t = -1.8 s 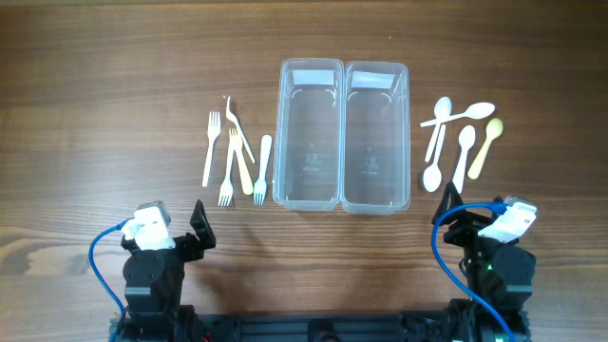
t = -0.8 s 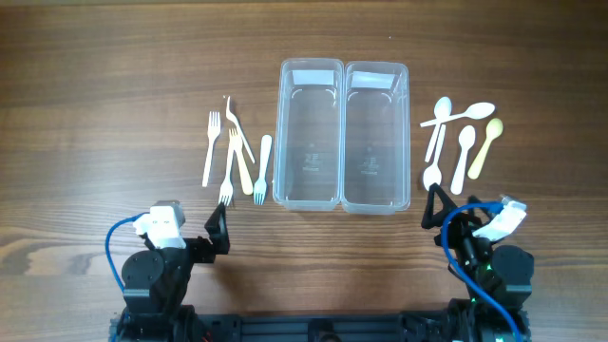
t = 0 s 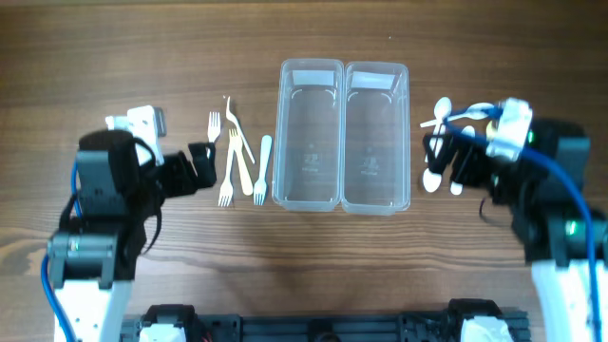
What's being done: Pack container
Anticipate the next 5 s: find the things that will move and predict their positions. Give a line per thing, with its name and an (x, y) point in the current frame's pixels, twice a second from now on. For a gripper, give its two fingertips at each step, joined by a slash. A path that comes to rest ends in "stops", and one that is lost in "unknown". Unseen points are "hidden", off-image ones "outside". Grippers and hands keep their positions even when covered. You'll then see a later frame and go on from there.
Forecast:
yellow plastic spoon: (486, 147) (486, 147) (486, 147) (490, 151) (496, 155) (499, 138) (473, 109) (372, 150) stops
white wide-handled spoon: (463, 158) (463, 158) (463, 158) (463, 158) (463, 158) (463, 158) (463, 158) (463, 158) (463, 158) (461, 157) (462, 137)
robot's left gripper: (158, 154)/(209, 145) (146, 161)/(198, 150) stops
robot's right gripper: (429, 135)/(474, 145) (430, 123)/(477, 135) (458, 128)/(498, 150) (485, 146)/(509, 168) (483, 154)/(495, 163) (487, 162)/(489, 164) (430, 113)/(433, 114) (364, 141)/(388, 144) (470, 117)/(498, 133) (454, 146)/(470, 155) (464, 151)/(466, 152)

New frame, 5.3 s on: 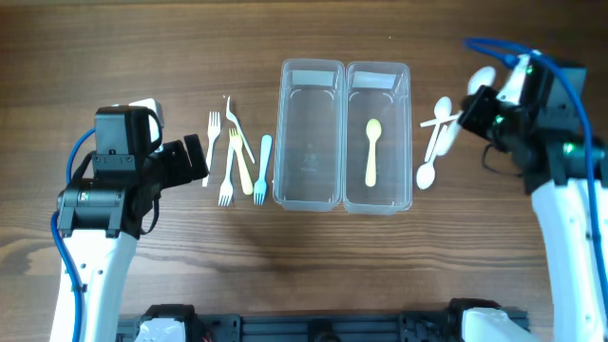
white wide-handled spoon: (466, 108) (377, 164) (359, 175) stops
white plastic spoon: (431, 160) (431, 160) (431, 160) (431, 160) (431, 160) (431, 160) (436, 162) (443, 165) (412, 137) (389, 126) (376, 130)
white plastic spoon: (462, 115) (462, 115) (462, 115) (462, 115) (462, 115) (462, 115) hidden hidden (451, 99) stops
robot's right gripper: (459, 103)/(461, 105) (366, 140)/(381, 142) (464, 105)/(481, 116) (442, 145)/(452, 152) (438, 148)/(448, 155) (432, 148)/(442, 153) (434, 163)/(445, 170) (443, 168)/(444, 169) (422, 108)/(423, 108) (368, 127)/(386, 129) (437, 119)/(452, 128)

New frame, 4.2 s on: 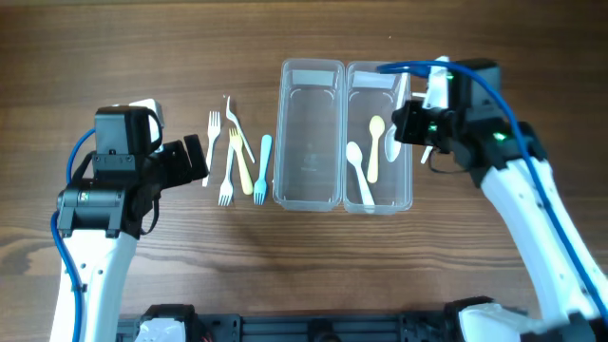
white plastic spoon: (397, 123) (384, 128) (371, 132) (361, 135) stops
white plastic spoon: (438, 129) (439, 131) (440, 132) (443, 126) (456, 91) (409, 114) (359, 144) stops
white plastic spoon: (451, 99) (451, 99) (451, 99) (451, 99) (451, 99) hidden hidden (451, 99) (451, 99) (451, 99) (455, 113)
robot's right gripper: (393, 119)/(393, 119) (406, 85)/(423, 91) (430, 132)/(444, 140) (440, 145)/(446, 149) (452, 109)/(455, 110) (376, 140)/(384, 141) (445, 75)/(459, 85) (454, 73)/(466, 84) (445, 76)/(457, 87) (442, 88)/(456, 97) (444, 85)/(458, 94)

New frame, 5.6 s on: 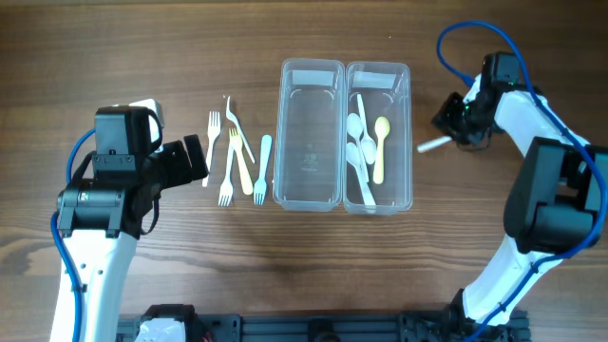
white plastic spoon: (455, 137) (459, 141) (459, 141) (464, 147) (408, 117) (380, 134) (373, 146) stops
white plastic fork: (211, 146) (211, 146) (211, 146) (211, 146) (211, 146) (211, 146) (211, 146) (211, 146) (211, 146) (212, 151) (273, 123)
robot's left gripper: (145, 162)/(197, 150) (145, 162)/(197, 151) (145, 162)/(197, 150) (145, 162)/(197, 150) (145, 162)/(197, 150) (145, 162)/(197, 150) (151, 159)/(202, 148) (179, 145)/(221, 139) (190, 143)/(220, 147) (214, 151)/(214, 151) (277, 120)/(278, 120)
robot's right gripper: (433, 126)/(445, 135) (459, 122)/(476, 137) (453, 140)/(464, 152) (462, 152)/(463, 153) (412, 103)/(412, 103) (383, 94)/(414, 98) (468, 93)/(521, 110) stops

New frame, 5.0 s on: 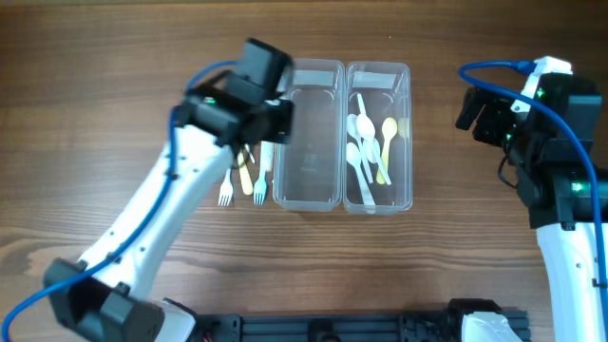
white plastic fork: (273, 123) (320, 156) stops
white plastic fork: (228, 173) (228, 173) (227, 178) (225, 182) (258, 162) (312, 138) (322, 162) stops
yellow plastic fork: (241, 161) (241, 161) (241, 161) (241, 161) (241, 161) (241, 161) (241, 161) (239, 164) (237, 166) (285, 149) (311, 142)
robot's left gripper: (277, 120)/(278, 120) (275, 120)/(309, 121) (202, 164)/(226, 162) (220, 176)/(231, 176) (225, 149)/(226, 149) (307, 147)/(327, 149) (231, 149)/(257, 142) (236, 173)/(253, 168) (238, 175)/(240, 174) (291, 129)/(294, 130) (283, 121)/(317, 126)

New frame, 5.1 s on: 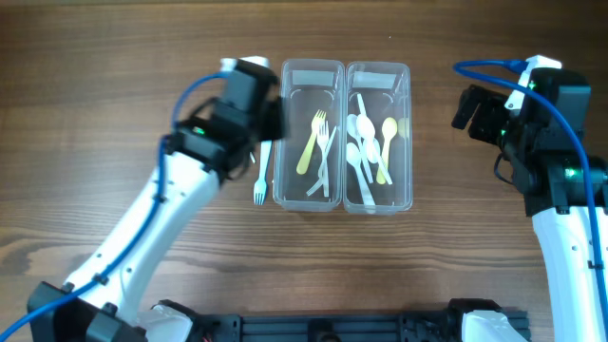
white plastic spoon: (373, 146) (373, 146) (373, 146) (373, 146) (374, 146) (380, 146) (389, 144) stops
white plastic fork: (323, 163) (323, 163) (323, 163) (324, 164) (327, 165) (333, 166) stops
white plastic fork: (238, 128) (237, 130) (247, 128) (309, 110) (329, 153) (333, 152) stops
light blue plastic fork: (262, 170) (262, 170) (262, 170) (262, 170) (262, 170) (262, 170) (262, 170) (256, 181) (256, 181) (254, 181) (281, 147)
robot's left gripper: (251, 113)/(279, 110) (230, 144)/(246, 136) (237, 158)/(237, 158) (325, 134)/(328, 135) (238, 116)/(265, 114) (252, 156)/(270, 159) (262, 160)/(274, 162) (255, 163)/(264, 164) (248, 178)/(261, 179) (251, 180)/(260, 182) (253, 170)/(258, 171)

